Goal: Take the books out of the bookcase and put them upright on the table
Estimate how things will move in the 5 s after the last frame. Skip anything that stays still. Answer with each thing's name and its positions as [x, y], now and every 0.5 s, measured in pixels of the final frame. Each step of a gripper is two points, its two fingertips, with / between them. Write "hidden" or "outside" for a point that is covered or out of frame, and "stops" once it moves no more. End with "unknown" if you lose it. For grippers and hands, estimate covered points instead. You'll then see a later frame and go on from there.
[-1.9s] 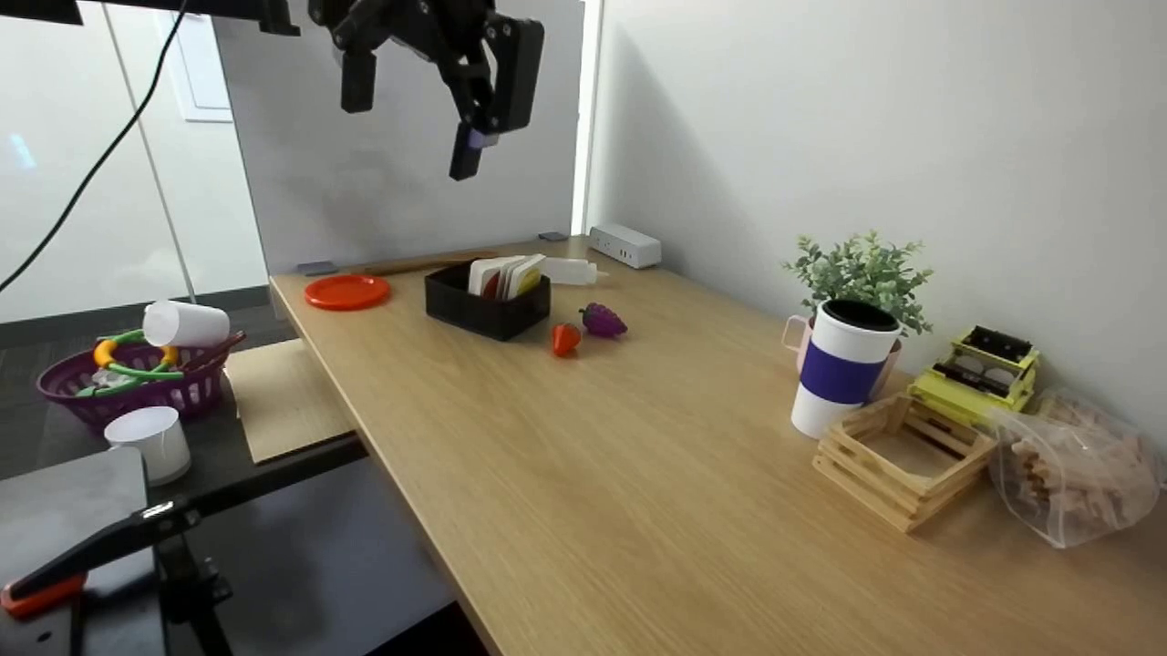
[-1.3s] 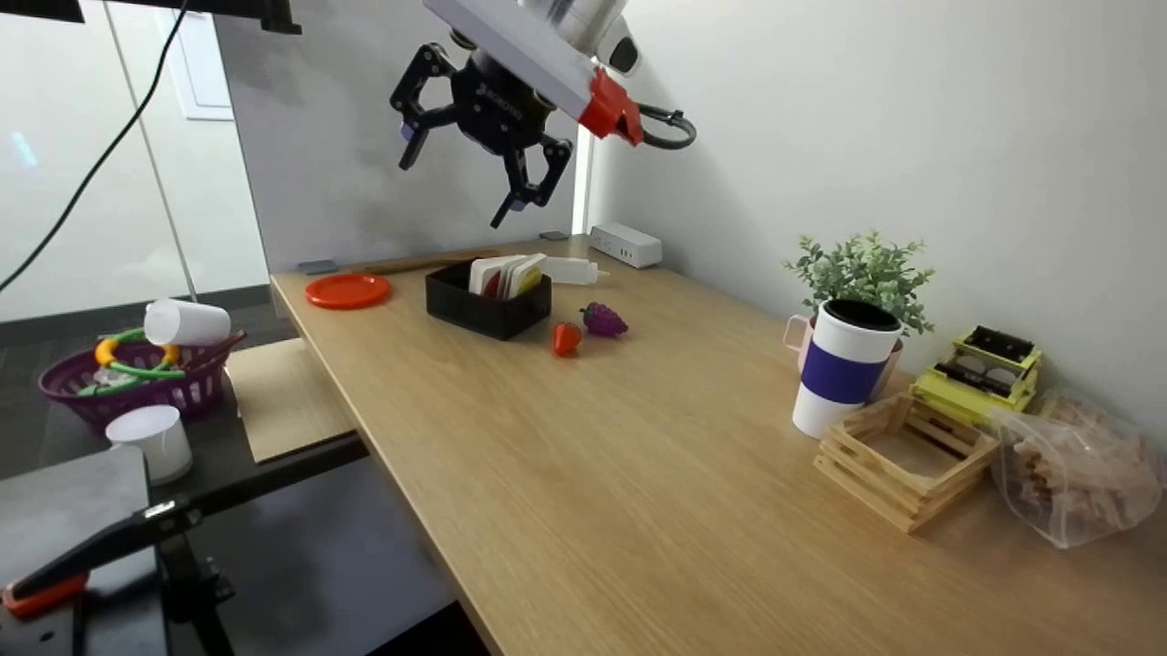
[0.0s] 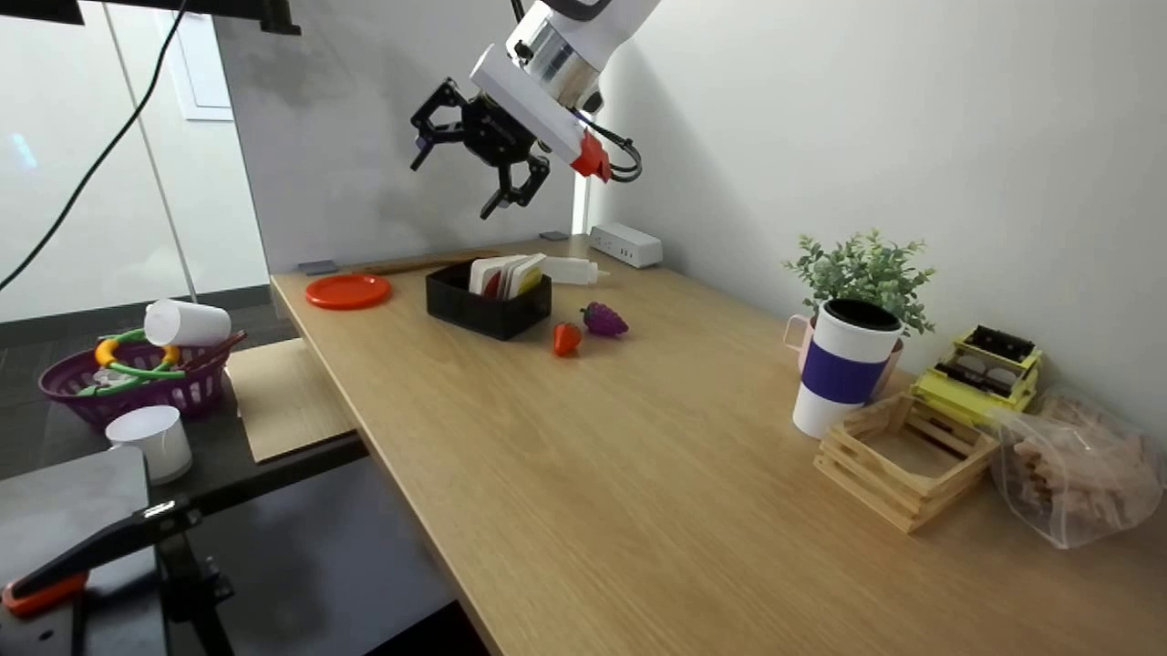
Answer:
gripper: [482, 216]/[419, 174] [473, 221]/[419, 180] [490, 214]/[441, 174] [478, 235]/[436, 194] [467, 235]/[424, 197] [472, 217]/[429, 181] [464, 253]/[434, 216] [476, 279]/[437, 244] [499, 279]/[454, 246] [485, 273]/[446, 236] [482, 265]/[448, 226]

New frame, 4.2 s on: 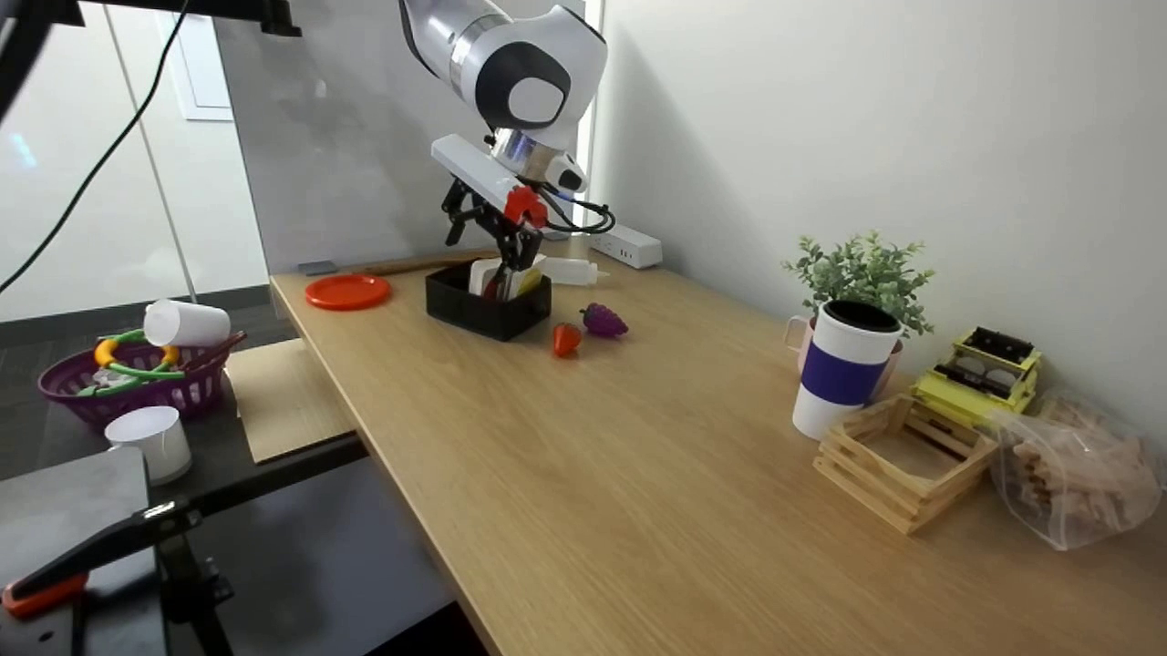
gripper: [497, 281]/[453, 247] [482, 267]/[446, 229] [483, 265]/[449, 226] [483, 269]/[457, 231] [477, 269]/[455, 234] [473, 263]/[451, 229] [452, 223]/[437, 205] [442, 203]/[439, 204] [478, 240]/[461, 237] [476, 253]/[459, 249] [478, 268]/[458, 263]

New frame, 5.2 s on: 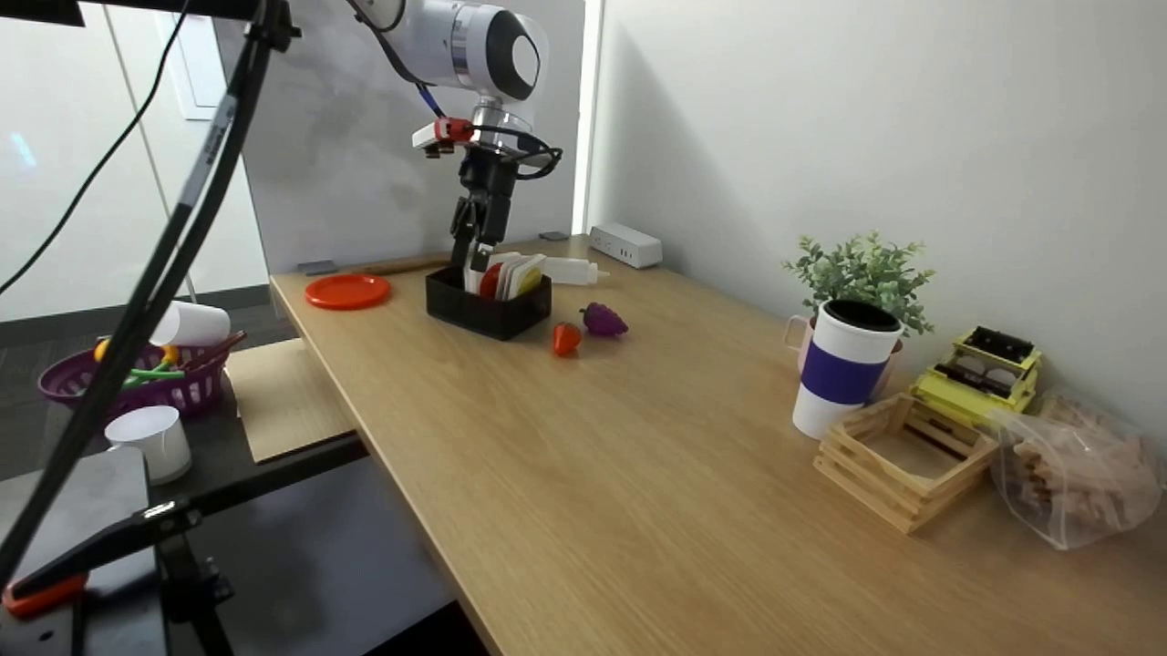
white book with red circle: [490, 286] [490, 286] [490, 286] [490, 286] [490, 286] [490, 286] [490, 286] [489, 287] [489, 287] [492, 278] [500, 242]
gripper: [478, 271]/[458, 265] [479, 274]/[457, 267] [473, 262]/[451, 257] [475, 259]/[448, 253] [489, 263]/[452, 254] [486, 276]/[452, 263] [484, 289]/[455, 276] [475, 291]/[462, 285] [469, 289]/[465, 287] [464, 281]/[460, 279] [465, 242]/[462, 241]

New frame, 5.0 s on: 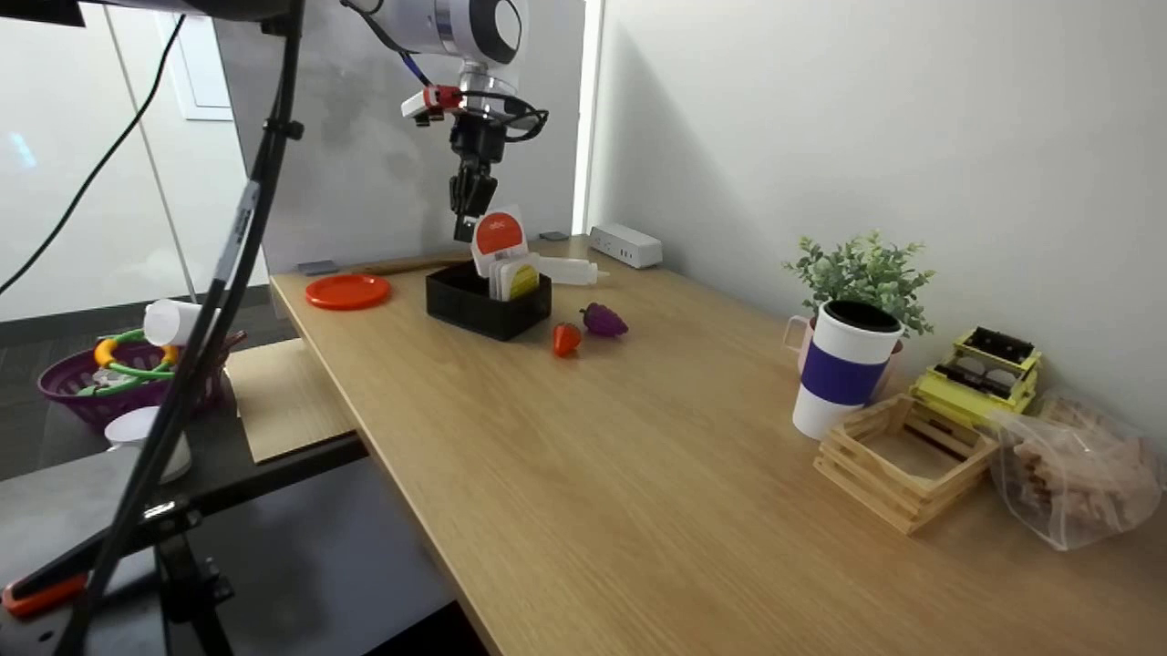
white book with red circle: [500, 242] [510, 186] [530, 170] [547, 209] [543, 256] [535, 286] [528, 307] stops
gripper: [465, 242]/[462, 241] [471, 186]/[469, 186] [492, 168]/[492, 169] [505, 205]/[504, 206] [508, 257]/[505, 256] [505, 291]/[501, 289] [505, 298]/[491, 293] [512, 287]/[484, 276] [500, 233]/[477, 230] [510, 222]/[482, 218] [515, 228]/[483, 222]

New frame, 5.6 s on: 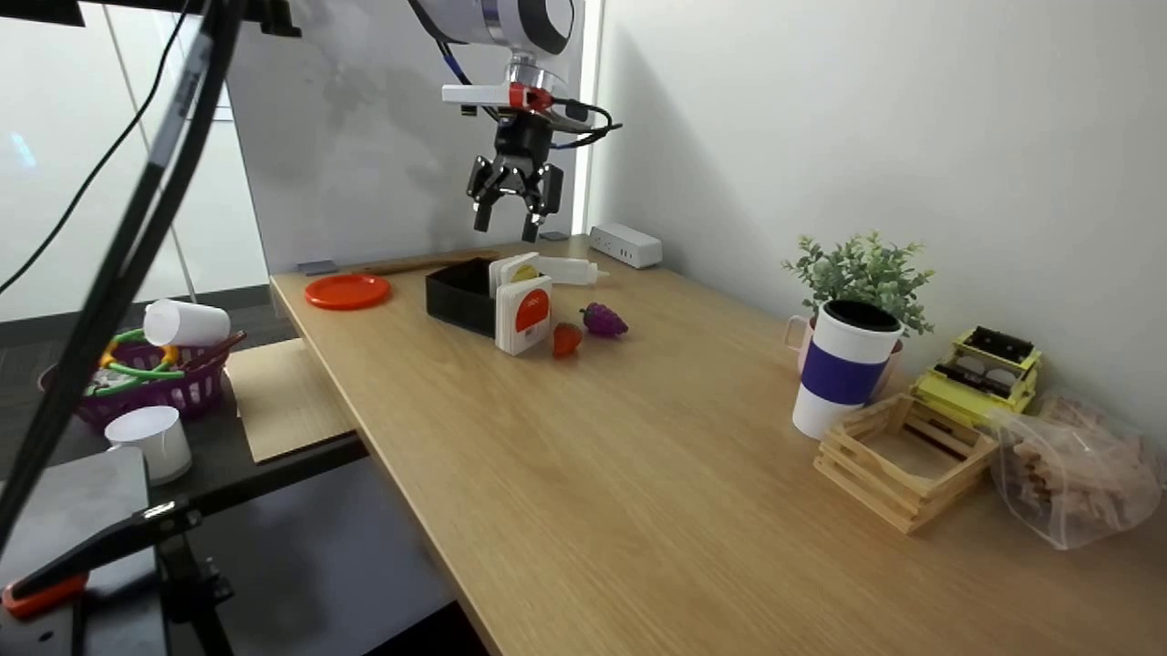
gripper: [528, 241]/[483, 231] [545, 251]/[492, 238] [538, 254]/[489, 236] [536, 253]/[499, 233] [540, 256]/[512, 244] [543, 261]/[517, 254] [554, 264]/[513, 256] [562, 268]/[512, 259] [550, 272]/[499, 262] stops

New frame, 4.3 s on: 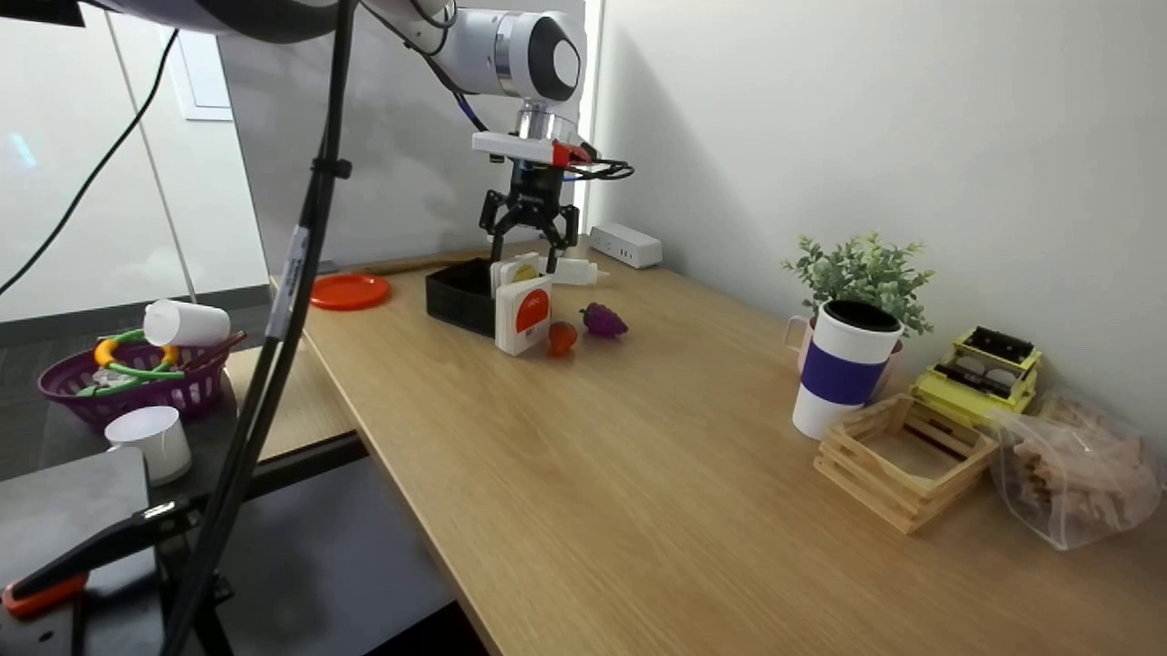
white book with yellow circle: [516, 288] [516, 288] [516, 288] [516, 288] [516, 288] [517, 288] [512, 275] [513, 251] [529, 222] [546, 219] [561, 227]
gripper: [549, 272]/[498, 261] [549, 270]/[498, 259] [549, 268]/[495, 257] [543, 267]/[490, 253] [532, 272]/[489, 257] [518, 279]/[500, 272] [509, 271]/[503, 268] [500, 233]/[494, 232] [516, 207]/[513, 207] [532, 200]/[531, 201] [539, 208]/[540, 210]

